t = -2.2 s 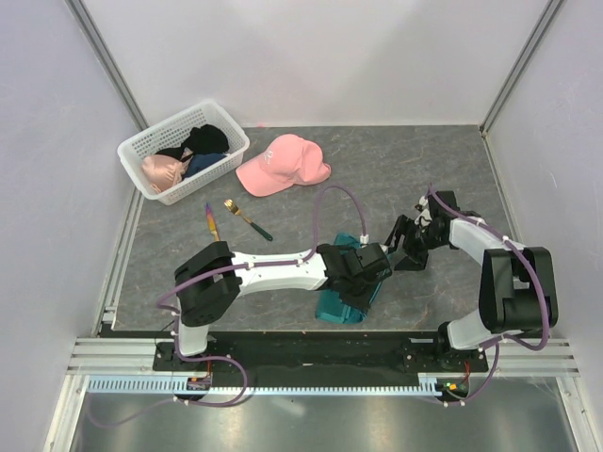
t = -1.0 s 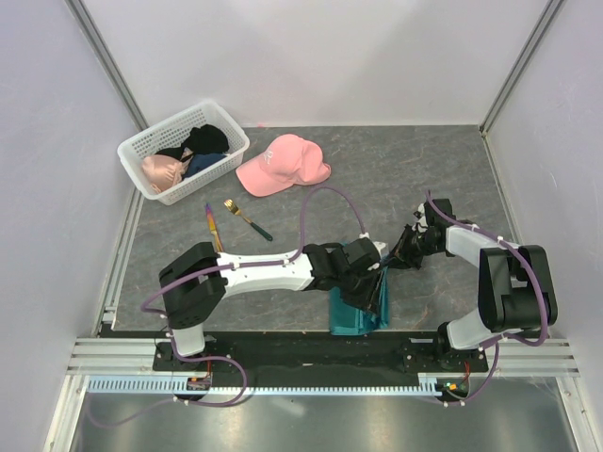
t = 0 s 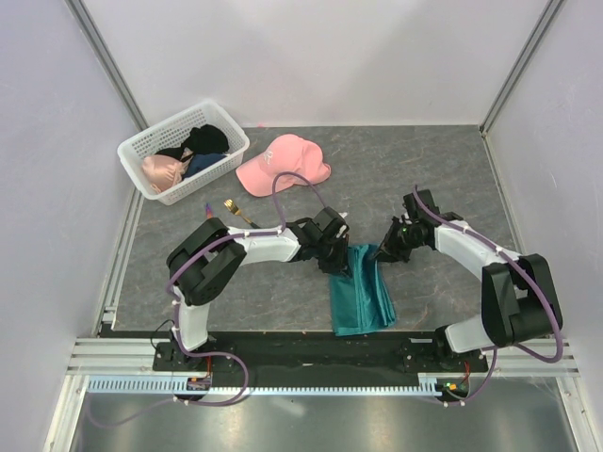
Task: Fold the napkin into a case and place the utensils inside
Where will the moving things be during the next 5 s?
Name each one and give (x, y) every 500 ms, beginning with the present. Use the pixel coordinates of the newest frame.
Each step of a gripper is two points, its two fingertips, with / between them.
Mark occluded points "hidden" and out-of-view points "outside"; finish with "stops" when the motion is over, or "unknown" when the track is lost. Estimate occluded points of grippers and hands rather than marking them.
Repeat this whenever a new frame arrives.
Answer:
teal napkin: (360, 291) (354, 295) (351, 296) (348, 297) (346, 297) (344, 296) stops
robot's left gripper: (351, 275)/(351, 275) (352, 274)/(352, 274) (337, 266)/(337, 266) (334, 275)/(334, 275) (329, 272)/(329, 272) (324, 281)/(324, 281) (314, 280)/(326, 281) (319, 285)/(333, 284) (326, 286)/(333, 284) stops
robot's right gripper: (372, 259)/(372, 259) (351, 263)/(351, 263) (354, 263)/(354, 263) (339, 269)/(339, 269) (337, 277)/(337, 277) (335, 272)/(335, 272) (333, 267)/(333, 267) (332, 267)/(332, 267) (330, 268)/(330, 268) (333, 254)/(351, 268) (336, 252)/(359, 262)

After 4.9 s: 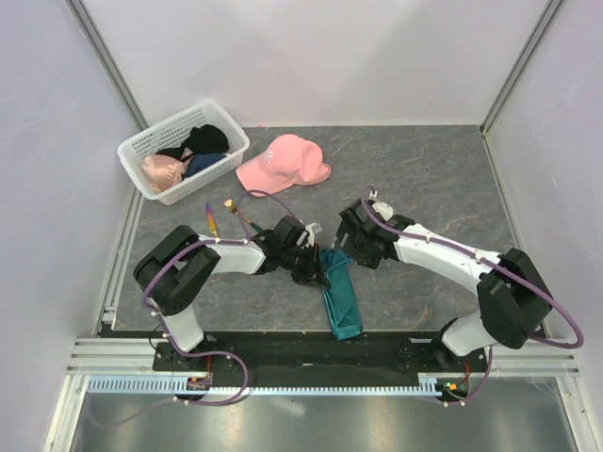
robot's left gripper: (329, 286)/(329, 286) (329, 286)/(329, 286) (329, 286)/(329, 286) (330, 274)/(333, 274) (331, 259)/(331, 259) (336, 255)/(336, 255) (335, 253)/(338, 252) (323, 249)/(327, 249) (322, 259)/(326, 261) stops
robot's right gripper: (335, 250)/(358, 261) (339, 254)/(356, 260) (341, 255)/(347, 257) (343, 257)/(343, 257) (346, 256)/(346, 256) (345, 256)/(345, 256) (343, 256)/(343, 256) (341, 256)/(341, 256) (340, 257)/(340, 257) (338, 260)/(338, 260) (330, 261)/(331, 262)

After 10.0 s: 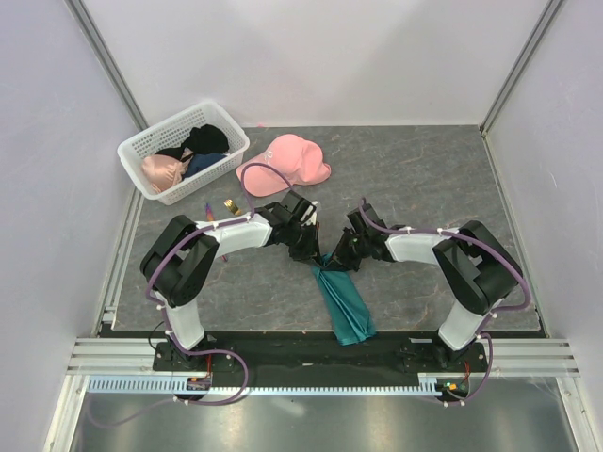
robot's left gripper: (323, 265)/(323, 265) (324, 265)/(324, 265) (322, 262)/(322, 262) (322, 260)/(322, 260) (321, 259)/(321, 259) (316, 260)/(324, 258) (303, 273)/(312, 272) (317, 311)/(323, 310) (318, 318)/(324, 316) (320, 317)/(325, 315) (323, 316)/(329, 314)
robot's right gripper: (324, 268)/(324, 268) (327, 265)/(327, 265) (320, 263)/(320, 263) (322, 262)/(322, 262) (322, 264)/(322, 264) (335, 267)/(340, 268) (342, 291)/(355, 290) (347, 306)/(360, 303) (346, 317)/(359, 312) (347, 314)/(355, 311) (350, 311)/(350, 311)

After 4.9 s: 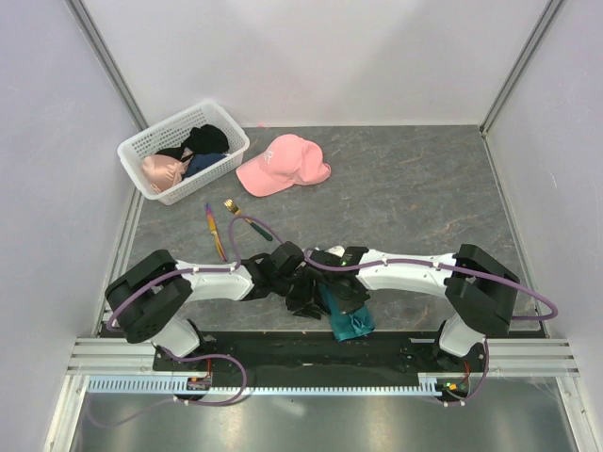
robot's left gripper: (321, 316)/(330, 313) (328, 318)/(328, 318) (322, 321)/(323, 320) (312, 281)/(313, 280) (332, 267)/(333, 267) (337, 276)/(338, 276) (319, 281)/(319, 281) (319, 281)/(319, 281) (317, 254)/(319, 254) (307, 256)/(311, 256) (308, 259)/(311, 259)
robot's right gripper: (352, 311)/(352, 311) (334, 309)/(334, 309) (326, 314)/(326, 314) (329, 315)/(333, 314) (333, 309)/(338, 308) (338, 305)/(340, 305) (338, 302)/(338, 302) (333, 319)/(333, 319) (329, 294)/(330, 294) (319, 270)/(319, 270) (322, 270)/(322, 270)

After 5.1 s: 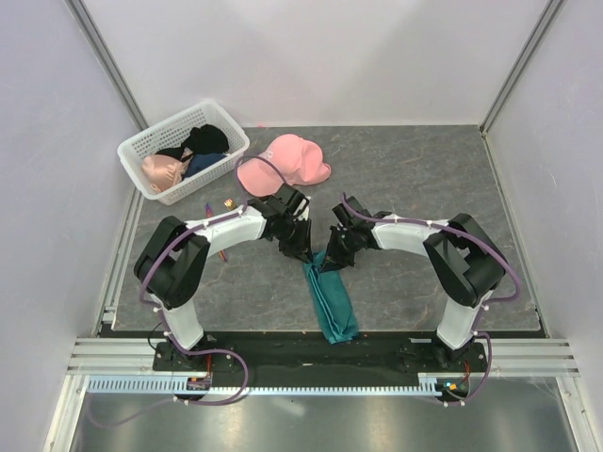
teal napkin: (330, 299) (329, 299) (328, 299) (327, 299) (327, 299) (327, 299) (330, 290) (335, 278) (339, 266) (357, 261) (366, 258)
robot's left gripper: (309, 261)/(312, 261) (312, 262)/(314, 262) (293, 238)/(295, 237) (278, 262)/(281, 261) (276, 262)/(279, 261) (270, 268)/(273, 267) (267, 269)/(269, 268) (268, 265)/(271, 264) (302, 263)/(304, 262) (334, 253)/(335, 253) (357, 232)/(358, 231)
robot's right gripper: (321, 270)/(321, 270) (313, 270)/(313, 270) (313, 269)/(314, 269) (313, 296)/(324, 294) (308, 304)/(320, 299) (318, 301)/(318, 301) (293, 287)/(293, 287) (301, 286)/(301, 286) (341, 265)/(343, 266) (374, 238)/(389, 244) (382, 270)/(384, 271)

